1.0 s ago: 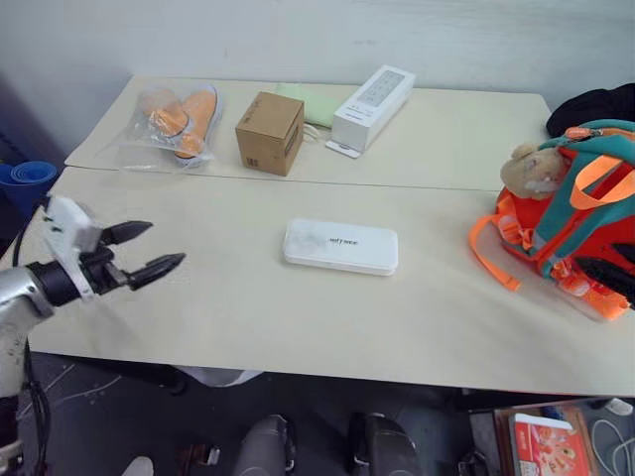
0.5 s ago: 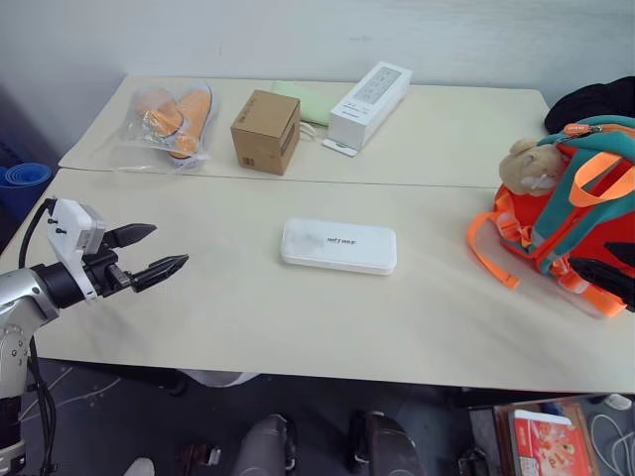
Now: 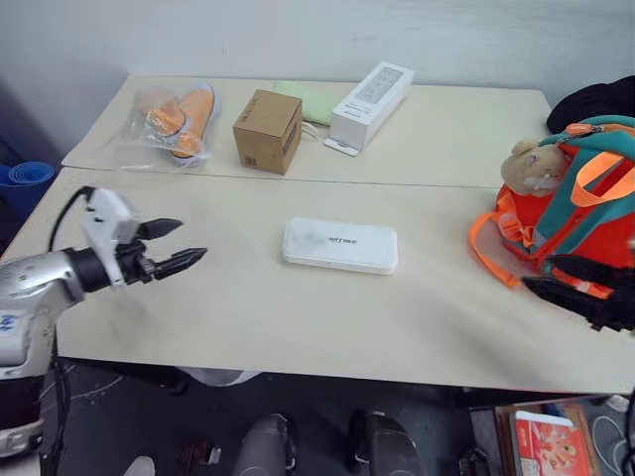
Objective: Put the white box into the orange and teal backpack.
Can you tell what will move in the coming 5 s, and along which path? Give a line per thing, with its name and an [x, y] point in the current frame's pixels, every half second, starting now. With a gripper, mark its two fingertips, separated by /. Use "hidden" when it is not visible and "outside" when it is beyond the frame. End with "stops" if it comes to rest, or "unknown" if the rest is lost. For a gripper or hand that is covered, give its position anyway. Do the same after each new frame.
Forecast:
flat white INITREE box: [339, 245] [339, 245] [339, 245] [336, 244] [334, 244] [338, 240] [338, 230] [333, 208] [327, 186] [317, 167] [298, 141]
orange and teal backpack: [583, 206] [583, 206] [583, 206] [583, 206] [583, 206] [583, 206] [583, 205] [580, 203] [578, 201] [560, 199] [538, 198]
beige plush hamster keychain: [532, 169] [532, 169] [532, 169] [532, 169] [532, 169] [532, 169] [530, 168] [527, 166] [523, 165] [494, 163] [459, 166]
left gripper: [184, 222]/[207, 249] [250, 229]/[250, 233] [281, 235]/[280, 239] [265, 249]/[268, 248] [266, 244]/[274, 236] [308, 253]/[319, 242] [315, 247]/[323, 238] [308, 230]/[315, 222] [301, 212]/[308, 205] [292, 196]/[298, 188] [275, 173]/[282, 164]
right gripper: [546, 259]/[521, 280] [436, 262]/[433, 265] [398, 246]/[396, 249] [394, 242]/[392, 245] [393, 245]/[391, 248] [396, 248]/[394, 250] [421, 246]/[416, 249] [478, 237]/[465, 238] [536, 228]/[514, 228] [505, 225]/[484, 224] [483, 226]/[463, 227]

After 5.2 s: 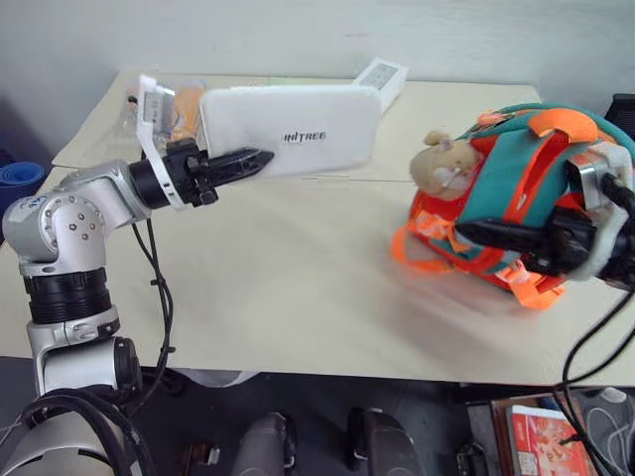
flat white INITREE box: [291, 131] [332, 136] [366, 166] [407, 193] hidden hidden hidden hidden hidden hidden hidden
orange and teal backpack: [529, 197] [500, 214] [502, 225] [504, 232] [498, 236] [499, 237] [501, 240] [499, 245] [497, 251] [488, 241] [483, 234]
beige plush hamster keychain: [444, 167] [426, 202] [436, 225] [430, 235] [405, 225] [391, 199] [395, 185] [389, 186] [335, 191] [335, 235] [338, 261]
left gripper: [269, 164]/[275, 155] [300, 169]/[306, 160] [327, 194]/[334, 187] [371, 213]/[379, 211] [383, 194]/[392, 220] [371, 169]/[381, 220] [380, 167]/[386, 213] [379, 172]/[382, 201] [326, 181]/[324, 195] [299, 214]/[301, 241] [258, 215]/[266, 259]
right gripper: [474, 226]/[454, 228] [489, 261]/[478, 266] [492, 276]/[480, 282] [482, 289]/[470, 295] [468, 297]/[456, 302] [461, 295]/[449, 301] [460, 297]/[447, 303] [460, 304]/[448, 310] [463, 306]/[451, 312] [511, 280]/[495, 296] [570, 244]/[563, 275]

